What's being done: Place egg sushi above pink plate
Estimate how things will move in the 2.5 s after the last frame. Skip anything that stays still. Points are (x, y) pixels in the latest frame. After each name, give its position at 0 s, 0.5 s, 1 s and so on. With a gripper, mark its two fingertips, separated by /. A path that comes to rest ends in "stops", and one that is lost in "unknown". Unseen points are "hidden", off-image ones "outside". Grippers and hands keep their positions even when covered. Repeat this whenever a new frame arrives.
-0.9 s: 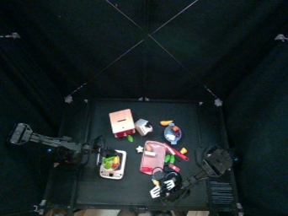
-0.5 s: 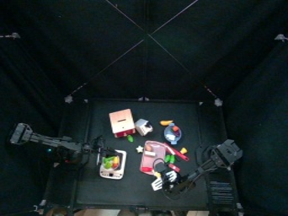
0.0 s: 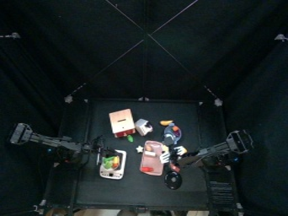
robot's right gripper: (161, 153)/(169, 149) (157, 137)/(164, 135) (153, 133)/(160, 132) (155, 134)/(162, 134) stops

